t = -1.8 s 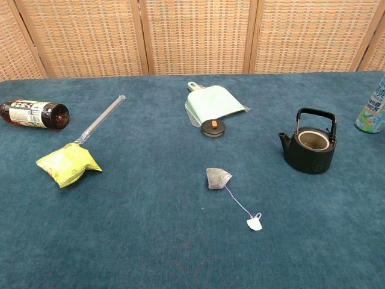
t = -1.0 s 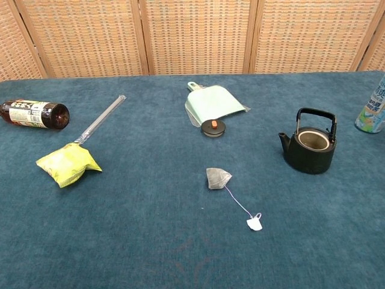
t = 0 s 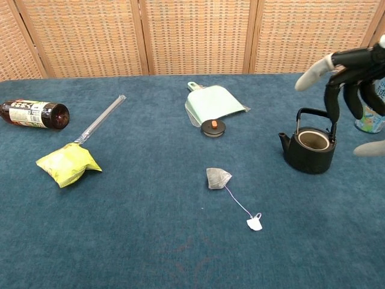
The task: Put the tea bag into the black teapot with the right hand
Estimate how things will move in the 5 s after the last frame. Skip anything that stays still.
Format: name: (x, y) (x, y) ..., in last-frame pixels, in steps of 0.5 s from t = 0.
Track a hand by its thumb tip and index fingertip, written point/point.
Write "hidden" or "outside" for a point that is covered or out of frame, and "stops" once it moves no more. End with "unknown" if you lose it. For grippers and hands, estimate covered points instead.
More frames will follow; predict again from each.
right robot hand: (355, 152)/(298, 88) (303, 179)/(257, 141) (289, 192)/(269, 175) (283, 202)/(270, 191) (278, 207)/(266, 197) (276, 212)/(262, 200) (274, 220)/(259, 208) (271, 228)/(256, 216) (269, 231)/(253, 219) (266, 231)/(250, 219) (263, 231)/(248, 219)

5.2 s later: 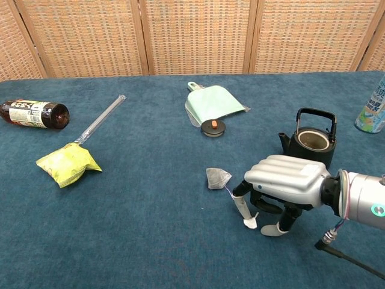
tea bag with string and tag: (218, 179) (218, 179) (218, 179) (218, 179) (218, 179) (216, 178) (232, 173) (255, 137) (284, 124) (281, 110) (310, 117)
right robot hand: (262, 231)/(248, 219) (260, 230)/(248, 219) (257, 229)/(248, 220) (248, 221)/(246, 219) (246, 200)/(244, 199) (249, 149)/(247, 146) (253, 112)/(250, 111) (273, 65)/(270, 62) (294, 44)/(291, 42) (313, 38)/(310, 36) (327, 40)/(325, 37)

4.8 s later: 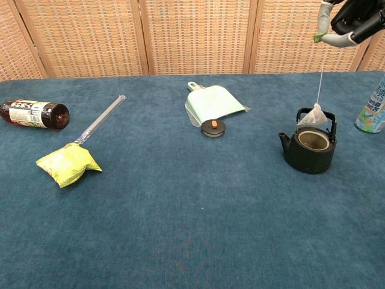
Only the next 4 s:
tea bag with string and tag: (314, 117) (302, 116) (314, 132) (314, 141) (312, 146) stops
right robot hand: (324, 38)/(321, 35) (334, 43)/(333, 40) (333, 60)/(330, 57) (327, 86)/(325, 84) (318, 116)/(315, 114) (303, 136)/(295, 136) (299, 130)/(286, 132) (362, 86)/(342, 78) outside

